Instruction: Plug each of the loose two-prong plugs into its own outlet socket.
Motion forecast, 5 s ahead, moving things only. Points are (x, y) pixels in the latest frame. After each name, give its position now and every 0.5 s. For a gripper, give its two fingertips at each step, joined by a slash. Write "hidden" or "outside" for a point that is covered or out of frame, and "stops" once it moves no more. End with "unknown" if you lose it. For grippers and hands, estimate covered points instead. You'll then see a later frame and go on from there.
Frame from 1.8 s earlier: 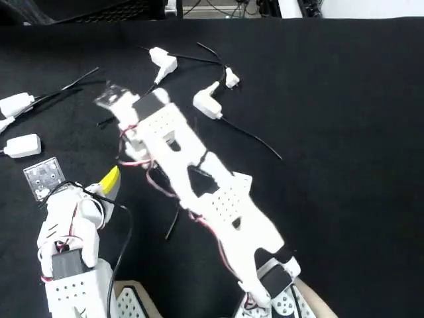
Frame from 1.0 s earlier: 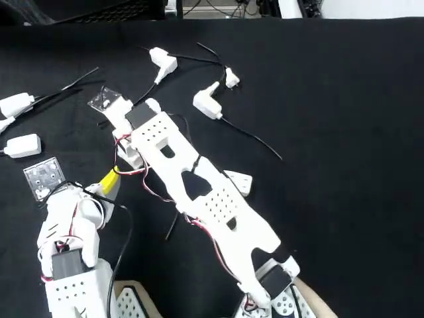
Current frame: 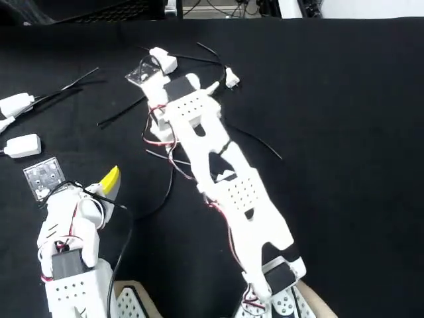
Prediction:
left gripper: (117, 166)/(74, 182) (117, 166)/(74, 182) (117, 166)/(74, 182) (125, 159)/(82, 172) (133, 152)/(91, 162) (137, 151)/(94, 159) (137, 153)/(95, 161) (136, 155)/(94, 163) (135, 159)/(93, 165) stops
right gripper: (163, 142)/(174, 138) (162, 148)/(173, 143) (163, 148)/(174, 144) (157, 146)/(168, 142) (151, 143)/(163, 139) (144, 143)/(156, 140) (136, 145)/(148, 143) (131, 148)/(143, 146) (132, 155)/(144, 151) (138, 157)/(149, 153) (148, 158)/(159, 153)

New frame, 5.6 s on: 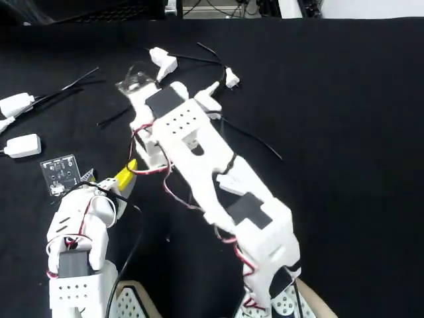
white two-prong plug with black cord: hidden hidden hidden hidden hidden hidden hidden (223, 152) (232, 161) (235, 173) (235, 174)
left gripper: (136, 159)/(93, 168) (135, 159)/(93, 168) (135, 159)/(93, 168) (130, 165)/(91, 167) (125, 166)/(88, 165) (125, 165)/(89, 165) (131, 161)/(91, 168) (134, 158)/(93, 169) stops
right gripper: (160, 159)/(170, 152) (165, 170)/(176, 163) (171, 182)/(181, 174) (150, 191)/(160, 183) (141, 190)/(151, 182) (139, 182)/(149, 175) (167, 162)/(178, 156) (205, 151)/(216, 147) (226, 161)/(238, 158) (230, 173)/(242, 170) (230, 174)/(242, 172)

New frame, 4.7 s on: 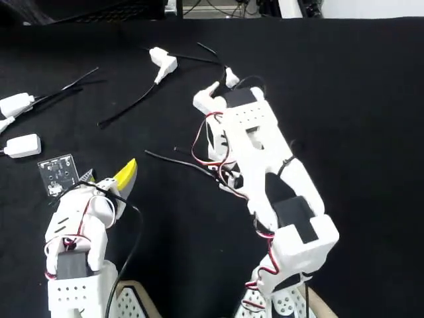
white outlet socket with black cord: (237, 182) (237, 182) (237, 182) (236, 185) (237, 185) (238, 183) (231, 179) (226, 176) (228, 180) (231, 187) (231, 187)
white two-prong plug with black cord: (233, 176) (235, 174) (234, 174) (234, 177) (237, 177) (239, 174) (233, 172) (229, 173) (228, 185) (227, 204) (227, 204)
right gripper: (228, 176)/(240, 174) (230, 174)/(242, 171) (229, 174)/(241, 171) (229, 177)/(241, 174) (232, 177)/(244, 175) (233, 174)/(245, 172) (228, 172)/(240, 170) (224, 173)/(236, 171) (224, 173)/(240, 170) (226, 171)/(245, 166) (232, 180)/(245, 164)

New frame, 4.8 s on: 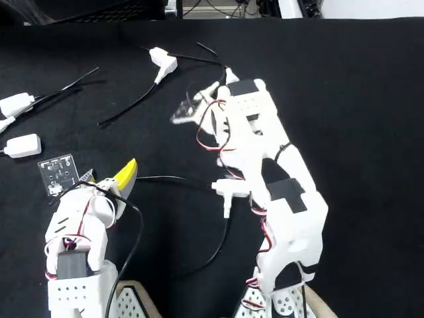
white outlet socket with black cord: (231, 187) (231, 187) (229, 191) (223, 181) (209, 131) (201, 112) stops
white two-prong plug with black cord: (227, 204) (227, 204) (224, 207) (217, 196) (198, 147) (189, 126) (189, 122) stops
white socket with inserted plug: (207, 103) (207, 103) (207, 103) (207, 103) hidden hidden hidden (221, 87) stops
left gripper: (134, 158)/(93, 169) (134, 158)/(93, 169) (134, 158)/(93, 169) (134, 158)/(93, 169) (134, 158)/(93, 169) (134, 158)/(93, 168) (134, 158)/(93, 168) (133, 152)/(91, 162) (107, 154)/(64, 169) (97, 177)/(58, 186) (75, 152)/(45, 131)
right gripper: (231, 176)/(246, 160) (235, 190)/(244, 173) (234, 198)/(240, 182) (227, 189)/(234, 173) (211, 140)/(218, 124) (203, 121)/(212, 105) (203, 119)/(217, 100) (249, 106)/(265, 96) (299, 135)/(319, 139) (305, 145)/(326, 152) (305, 146)/(327, 153)

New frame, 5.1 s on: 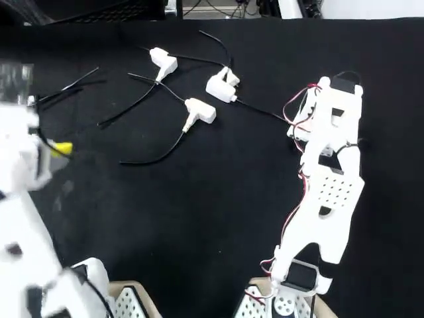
white outlet socket with black cord: hidden (23, 146) (23, 146) (23, 146) (24, 145) (32, 146) (44, 142) (85, 118) (144, 152) (178, 174) (185, 185)
left gripper: (72, 147)/(43, 123) (26, 150)/(13, 122) (19, 164)/(13, 134) (26, 157)/(18, 133) (35, 155)/(25, 134) (39, 155)/(30, 136) (48, 150)/(40, 133) (87, 131)/(81, 112) (147, 164)/(143, 144) (183, 182)/(176, 165) (190, 191)/(181, 174)

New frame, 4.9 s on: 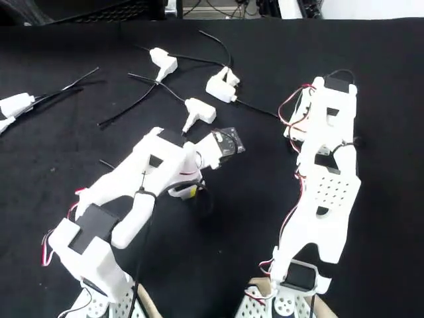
white outlet socket with black cord: (185, 187) (184, 176) (184, 172) stops
white socket with inserted plug: (221, 87) (221, 87) (221, 87) (221, 87) (221, 87) (221, 87) (221, 87) (217, 92) (213, 97) stops
white two-prong plug with black cord: (231, 78) (231, 78) (231, 78) (231, 78) hidden hidden hidden hidden (228, 93) (228, 94) hidden
left gripper: (192, 195)/(184, 178) (180, 173)/(170, 156) (132, 165)/(125, 154) (105, 175)/(101, 169) (105, 172)/(102, 167) stops
right gripper: (303, 146)/(324, 153) (303, 146)/(324, 153) (296, 135)/(317, 141) (267, 107)/(287, 108) (237, 90)/(255, 90) (227, 82)/(242, 80) (232, 83)/(243, 81) (232, 89)/(243, 88) (231, 96)/(242, 95) (244, 97)/(259, 97) (217, 96)/(233, 92)

